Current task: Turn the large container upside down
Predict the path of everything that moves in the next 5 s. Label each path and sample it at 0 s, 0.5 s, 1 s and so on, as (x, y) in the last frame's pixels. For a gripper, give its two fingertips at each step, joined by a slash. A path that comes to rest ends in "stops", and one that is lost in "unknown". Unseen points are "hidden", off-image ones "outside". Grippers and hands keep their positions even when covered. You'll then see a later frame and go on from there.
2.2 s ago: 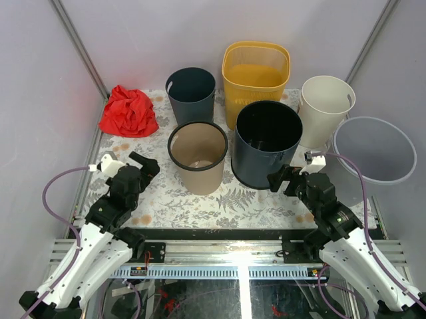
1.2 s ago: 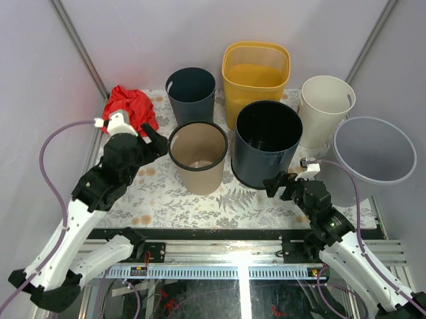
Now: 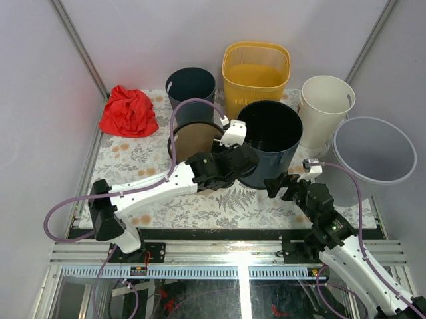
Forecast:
tan bin with black rim: (198, 158) (194, 166) (190, 164) (189, 159) (195, 155) (196, 157) (199, 161) (198, 162) (198, 166) stops
robot's left gripper: (218, 152)/(227, 154) (222, 153)/(224, 153) (195, 142)/(197, 142) (188, 142)/(189, 141) (187, 137)/(189, 137) (178, 144)/(183, 142) (171, 145)/(179, 141) (163, 146)/(175, 139) (153, 149)/(164, 142) (161, 156)/(163, 155) (163, 149)/(165, 148)

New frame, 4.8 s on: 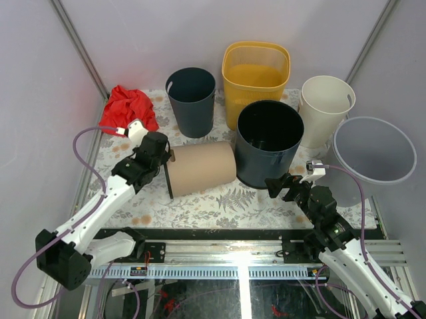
tan bin with black rim: (199, 169) (201, 167) (201, 167) (196, 169) (193, 174) (193, 182) (192, 193) (193, 207) (194, 221) (194, 216) (194, 208)
robot's left gripper: (162, 152)/(164, 151) (163, 148)/(165, 146) (161, 148)/(163, 147) (155, 146)/(156, 145) (158, 140)/(158, 140) (156, 142)/(157, 141) (149, 152)/(154, 147) (162, 173)/(167, 169) (162, 176)/(168, 172) (152, 172)/(159, 168) (152, 191)/(160, 187)
robot's right gripper: (266, 179)/(285, 179) (266, 179)/(285, 179) (266, 179)/(285, 179) (266, 179)/(285, 179) (267, 179)/(285, 179) (267, 179)/(285, 179) (266, 179)/(285, 179) (252, 194)/(266, 188) (245, 208)/(253, 198) (242, 218)/(247, 207) (236, 218)/(242, 207)

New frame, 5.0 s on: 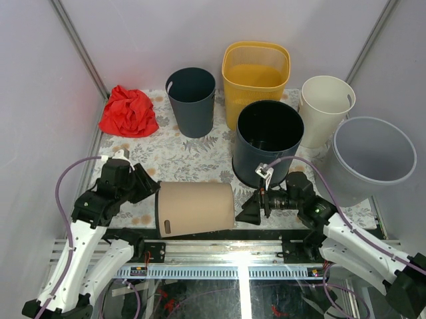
tan bin with black rim: (194, 208) (194, 207) (196, 197) (196, 195) (197, 192) (198, 183) (199, 175) (198, 174) (198, 172) (197, 171) (194, 169)
robot's left gripper: (152, 191)/(160, 187) (161, 186)/(164, 184) (168, 163)/(172, 160) (172, 150)/(175, 147) (171, 149)/(175, 146) (159, 153)/(165, 150) (157, 158)/(162, 156) (164, 156)/(169, 155) (167, 153)/(171, 152) (166, 151)/(169, 150) (160, 156)/(165, 154)
robot's right gripper: (235, 218)/(241, 207) (231, 213)/(239, 202) (229, 206)/(239, 195) (230, 214)/(239, 202) (222, 232)/(232, 218) (220, 214)/(234, 203) (216, 208)/(232, 198) (217, 202)/(234, 192) (217, 202)/(234, 192) (217, 203)/(233, 192) (213, 193)/(230, 184)

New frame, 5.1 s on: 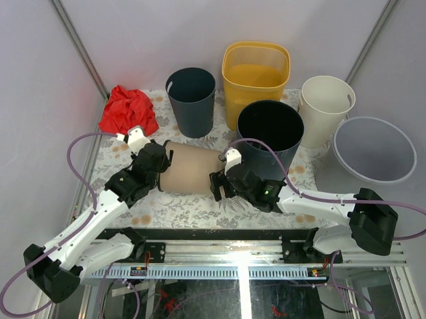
tan bin with black rim: (194, 168) (194, 167) (194, 167) (193, 167) (193, 166) (190, 166) (185, 164) (183, 157) (181, 153) stops
robot's left gripper: (158, 157)/(164, 154) (156, 158)/(163, 153) (159, 150)/(166, 146) (159, 149)/(162, 147) (160, 148)/(162, 147) (155, 151)/(158, 149) (148, 153)/(150, 151) (146, 159)/(148, 157) (155, 164)/(157, 163) (149, 166)/(153, 162) (141, 154)/(146, 149)
robot's right gripper: (212, 188)/(230, 179) (212, 190)/(230, 180) (211, 192)/(228, 182) (211, 192)/(228, 182) (211, 193)/(228, 183) (210, 189)/(227, 178) (205, 179)/(223, 167) (192, 160)/(211, 147) (176, 166)/(193, 152) (187, 164)/(205, 148) (193, 163)/(213, 148)

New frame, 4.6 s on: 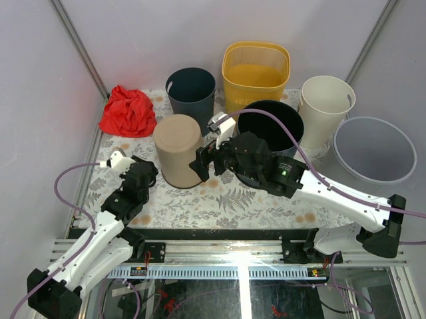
tan bin with black rim: (179, 151) (179, 151) (175, 150) (156, 154) (128, 160) (118, 168) (119, 172) (120, 172) (120, 172) (116, 171) (105, 169)
robot's left gripper: (148, 165)/(151, 162) (140, 153)/(145, 148) (123, 160)/(130, 154) (118, 166)/(126, 159) (114, 168)/(122, 161) (110, 167)/(119, 160) (107, 166)/(116, 159) (135, 167)/(145, 162) (148, 167)/(157, 162) (142, 160)/(152, 153) (129, 161)/(139, 153)
robot's right gripper: (190, 163)/(209, 148) (192, 160)/(212, 147) (187, 140)/(207, 132) (164, 142)/(179, 136) (133, 142)/(145, 137) (119, 151)/(128, 146) (136, 154)/(148, 145) (173, 157)/(188, 146) (213, 161)/(232, 149) (222, 166)/(241, 155) (228, 168)/(246, 156)

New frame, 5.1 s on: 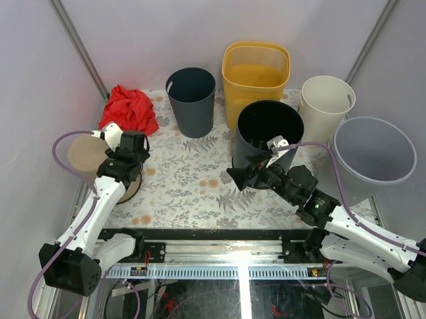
small dark teal bin: (192, 101) (192, 101) (192, 101) (192, 101) (192, 101) (191, 102) (191, 112) (193, 130) (196, 148) (193, 152) (190, 154)
robot's left gripper: (128, 160)/(138, 152) (130, 152)/(140, 145) (156, 119)/(167, 115) (180, 98)/(193, 96) (196, 87)/(209, 86) (204, 89)/(215, 90) (207, 90)/(208, 90) (193, 92)/(193, 91) (191, 124)/(191, 124) (192, 129)/(195, 127) (180, 130)/(186, 127)

